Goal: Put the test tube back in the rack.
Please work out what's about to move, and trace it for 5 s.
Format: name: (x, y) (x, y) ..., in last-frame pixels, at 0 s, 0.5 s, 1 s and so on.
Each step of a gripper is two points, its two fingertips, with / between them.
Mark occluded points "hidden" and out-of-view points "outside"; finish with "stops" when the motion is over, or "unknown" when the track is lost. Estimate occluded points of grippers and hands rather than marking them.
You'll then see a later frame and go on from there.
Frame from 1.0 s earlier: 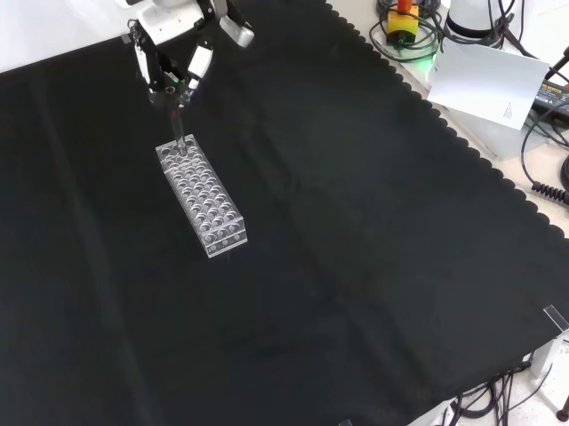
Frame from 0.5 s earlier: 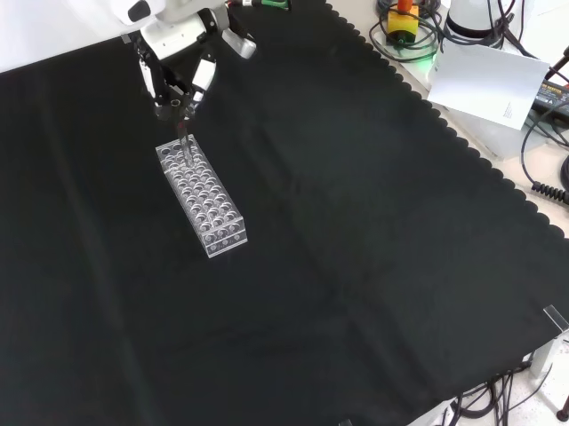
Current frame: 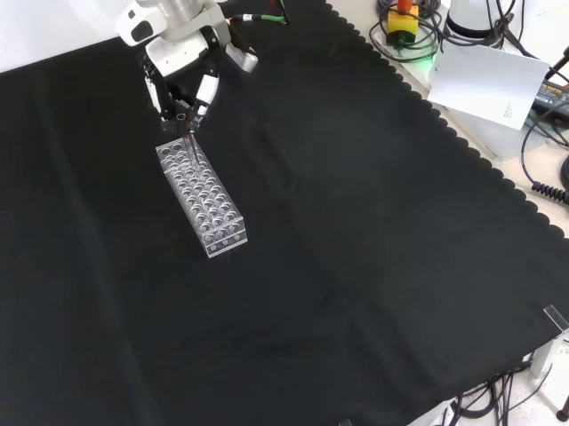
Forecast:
clear test tube: (189, 147) (188, 155) (187, 156) (187, 157) (188, 160) (189, 165) (190, 171) (192, 179) (196, 185) stops
robot gripper: (173, 132)/(194, 130) (172, 140)/(192, 138) (170, 142)/(190, 139) (170, 142)/(190, 140) (171, 145)/(191, 143) (171, 149)/(192, 147) (172, 155)/(193, 153) (175, 165)/(195, 163) (180, 171)/(199, 169) stops

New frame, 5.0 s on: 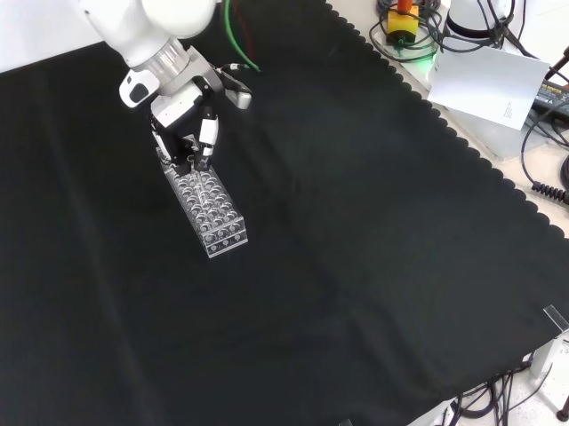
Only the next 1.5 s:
robot gripper: (183, 173)/(203, 170) (168, 165)/(201, 159) (153, 156)/(199, 148) (144, 151)/(198, 141)

